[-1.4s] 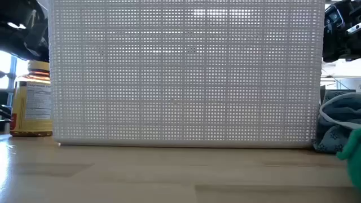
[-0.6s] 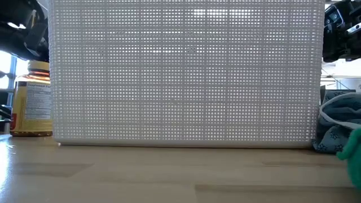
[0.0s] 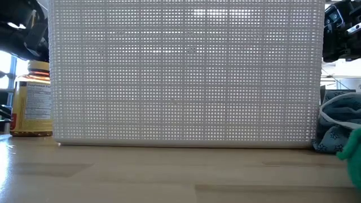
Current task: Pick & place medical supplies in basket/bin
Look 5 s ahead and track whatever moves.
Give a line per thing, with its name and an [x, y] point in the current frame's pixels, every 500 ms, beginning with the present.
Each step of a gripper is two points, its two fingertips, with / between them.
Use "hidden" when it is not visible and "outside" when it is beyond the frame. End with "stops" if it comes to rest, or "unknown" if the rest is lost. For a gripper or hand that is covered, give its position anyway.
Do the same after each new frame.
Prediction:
left gripper: [71, 59]/[87, 54] [71, 59]/[87, 54] [71, 59]/[87, 54] [71, 59]/[87, 54] [71, 59]/[87, 54] [71, 59]/[87, 54] [71, 59]/[87, 54] [79, 52]/[96, 48] [88, 43]/[107, 40] [92, 38]/[115, 36] outside
right gripper: [293, 59]/[310, 62] [293, 59]/[310, 62] [293, 59]/[310, 62] [293, 59]/[310, 62] [293, 59]/[310, 62] [293, 59]/[310, 62] [292, 60]/[309, 63] [285, 53]/[304, 55] outside outside outside

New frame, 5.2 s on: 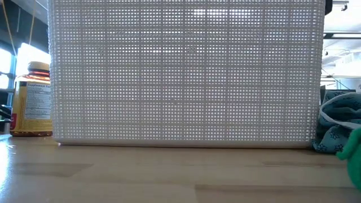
red rectangular box: hidden hidden hidden hidden hidden hidden hidden hidden hidden [165, 53] [165, 74]
left gripper: outside outside outside outside outside outside outside outside outside [154, 44]/[163, 48] [153, 64]/[163, 67]

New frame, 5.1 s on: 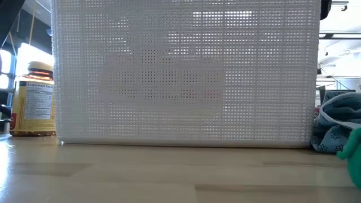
red rectangular box: [165, 78] [168, 99] [169, 112] stops
left gripper: [152, 68]/[162, 70] [160, 66]/[168, 69] [165, 65]/[171, 68] outside outside outside outside outside outside outside outside

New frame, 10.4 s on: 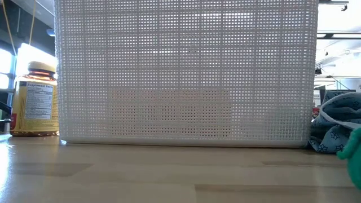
green soft fabric item: [358, 158] [358, 158] [358, 158] [358, 158] [355, 134] [336, 44] hidden hidden [232, 55] [232, 61] [235, 90]
right gripper: outside outside outside [345, 125]/[360, 124] [354, 133]/[360, 136] [336, 56]/[358, 51] outside outside [228, 54]/[237, 59] [228, 58]/[238, 62] [225, 59]/[244, 62]

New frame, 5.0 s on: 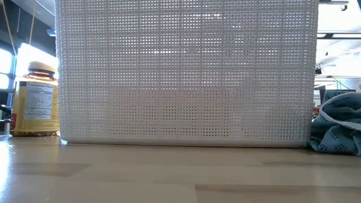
green soft fabric item: [235, 90] [235, 118] [235, 121] stops

